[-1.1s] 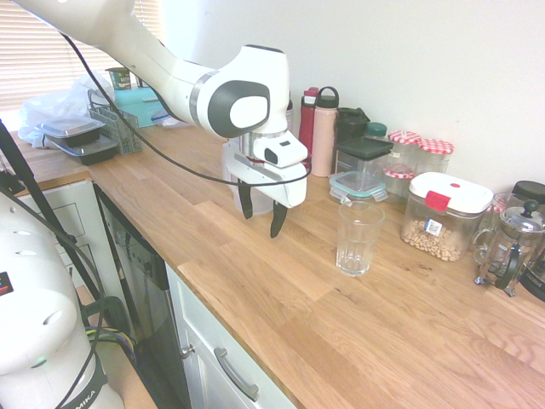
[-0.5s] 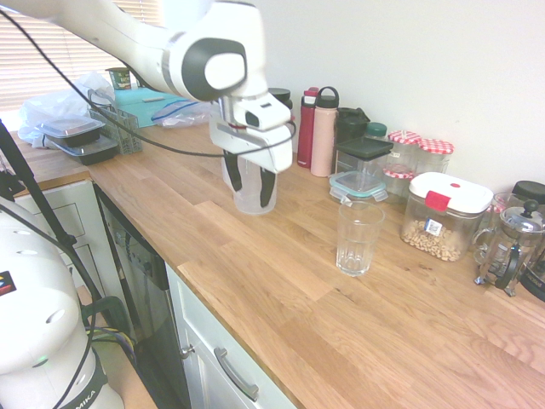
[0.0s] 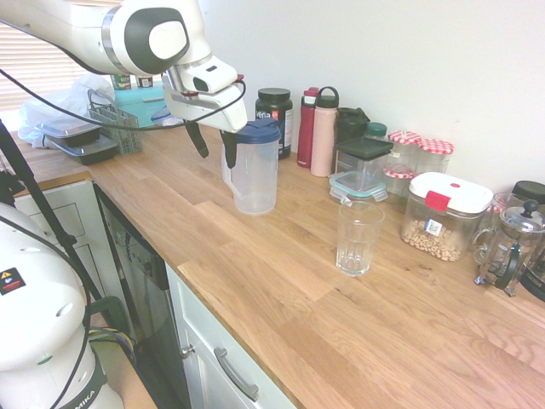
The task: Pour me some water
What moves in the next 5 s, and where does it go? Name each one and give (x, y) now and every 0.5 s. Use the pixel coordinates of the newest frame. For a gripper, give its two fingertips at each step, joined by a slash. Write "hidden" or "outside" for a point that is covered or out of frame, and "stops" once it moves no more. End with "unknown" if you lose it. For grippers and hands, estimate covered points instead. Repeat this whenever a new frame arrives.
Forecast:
clear plastic pitcher with blue lid: (254, 166) (254, 166) (254, 166) (256, 165) (255, 163) (254, 164) (271, 199) (287, 234) (312, 254) (350, 249) (388, 244)
gripper: (233, 162)/(208, 154) (251, 166)/(227, 158) (247, 165)/(229, 158) (241, 163)/(234, 160) (240, 162)/(238, 161) (228, 150)/(225, 149) (219, 165)/(214, 164) (235, 221)/(229, 220) (341, 235)/(333, 235) (389, 202)/(382, 202) (392, 193)/(386, 194)

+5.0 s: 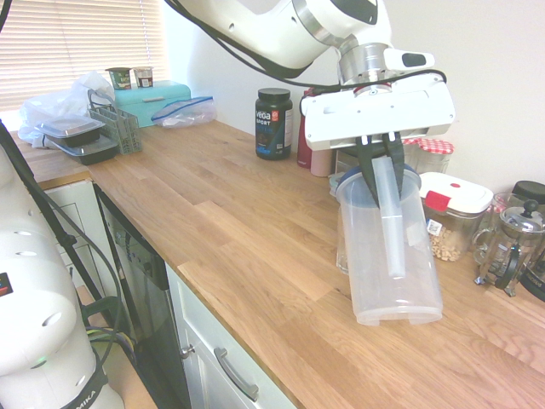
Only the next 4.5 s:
clear plastic pitcher with blue lid: (388, 244) (384, 240) (324, 214) (246, 153) (248, 153) (249, 153) (251, 155) (255, 154) stops
gripper: (392, 193)/(386, 194) (390, 192)/(384, 193) (320, 181)/(314, 182) (239, 128)/(234, 128) (237, 122)/(234, 121) (231, 147)/(229, 146) (234, 154)/(232, 153) (233, 151)/(231, 150) (233, 146)/(223, 142) (222, 163)/(201, 154)

